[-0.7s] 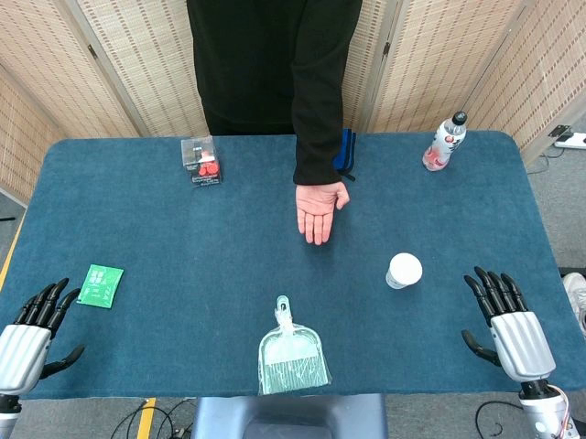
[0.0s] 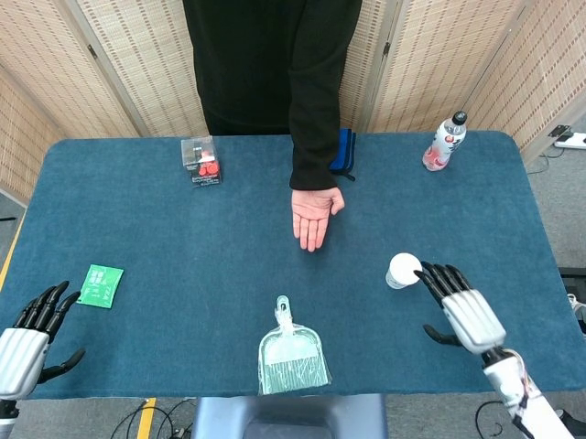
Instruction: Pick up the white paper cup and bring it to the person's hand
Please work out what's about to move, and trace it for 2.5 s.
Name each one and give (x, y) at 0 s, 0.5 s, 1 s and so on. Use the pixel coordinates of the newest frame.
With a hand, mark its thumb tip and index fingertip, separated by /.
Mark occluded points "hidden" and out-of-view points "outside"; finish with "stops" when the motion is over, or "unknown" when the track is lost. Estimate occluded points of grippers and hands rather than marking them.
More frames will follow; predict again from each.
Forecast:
white paper cup: (404, 271) (404, 271) (402, 269) (382, 247) (344, 215) (330, 213)
left robot hand: (83, 350)/(79, 293) (79, 350)/(73, 292) (77, 351)/(71, 293) (77, 351)/(71, 292) (77, 349)/(70, 290) (73, 348)/(67, 289)
right robot hand: (425, 327)/(415, 272) (397, 290)/(386, 240) (393, 279)/(383, 243) (375, 253)/(367, 224) (336, 224)/(332, 192) (320, 225)/(317, 192)
person's hand: (332, 213)/(319, 247) (331, 213)/(316, 245) (334, 213)/(320, 245) (340, 215)/(325, 248) stops

